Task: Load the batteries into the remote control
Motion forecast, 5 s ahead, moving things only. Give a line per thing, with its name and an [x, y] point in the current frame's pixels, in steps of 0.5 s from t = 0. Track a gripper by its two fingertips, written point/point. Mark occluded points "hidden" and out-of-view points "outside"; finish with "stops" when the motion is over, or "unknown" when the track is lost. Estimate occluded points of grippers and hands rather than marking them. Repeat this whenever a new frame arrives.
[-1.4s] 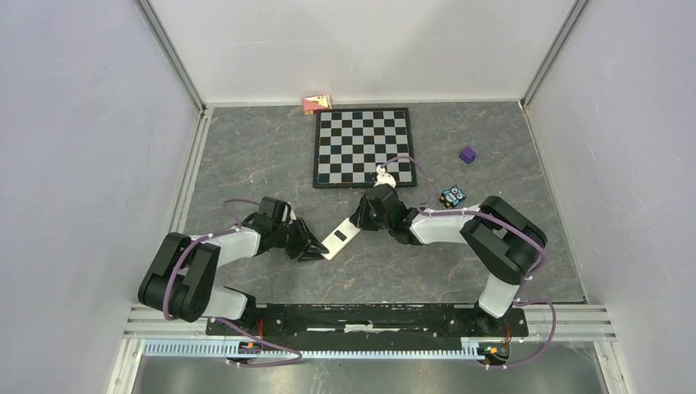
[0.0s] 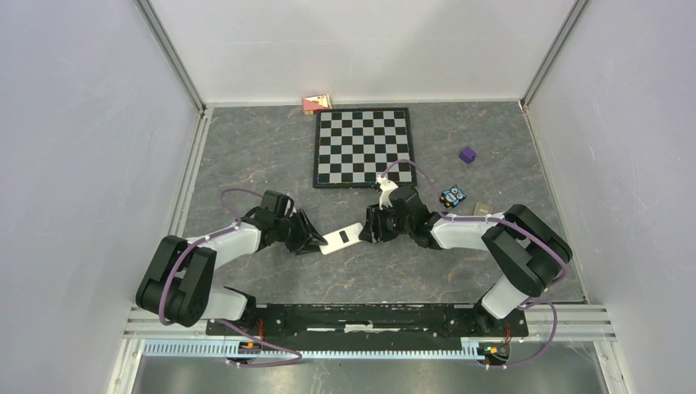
white remote control: [341, 238] [341, 238] [342, 239] [343, 239] [343, 239] [342, 239] [341, 241] [340, 242] [340, 239] [364, 234] [399, 228]
robot's left gripper: [319, 247]/[325, 242] [318, 247]/[325, 242] [317, 247]/[326, 240] [314, 248]/[322, 242] [321, 248]/[324, 245] [318, 247]/[323, 243] [283, 224]/[303, 207] [267, 208]/[286, 188] [267, 209]/[286, 189] [267, 212]/[286, 192] [267, 214]/[286, 195]
robot's right gripper: [360, 237]/[370, 233] [361, 237]/[366, 235] [362, 235]/[377, 230] [358, 228]/[363, 226] [358, 228]/[360, 227] [355, 230]/[361, 227] [344, 220]/[359, 198] [345, 248]/[341, 220] [341, 245]/[339, 231] [361, 224]/[370, 211] [420, 211]/[437, 212]

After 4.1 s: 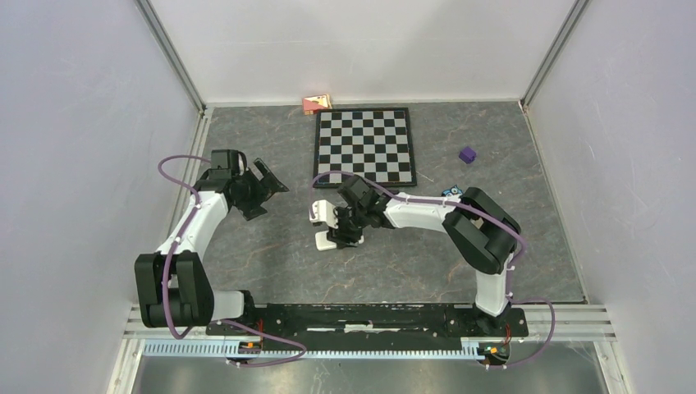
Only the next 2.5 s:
white remote control: [339, 238] [374, 233] [408, 227] [430, 223] stops
robot's left gripper: [267, 209]/[286, 190] [268, 214]/[287, 195] [267, 213]/[286, 194] [264, 208]/[284, 189] [221, 172]/[250, 155] [199, 160]/[232, 148]
robot's right gripper: [340, 243]/[339, 228] [375, 209]/[388, 200] [423, 220]/[439, 222] [423, 212]/[452, 218] [492, 167]/[527, 184] [616, 192]/[650, 228]

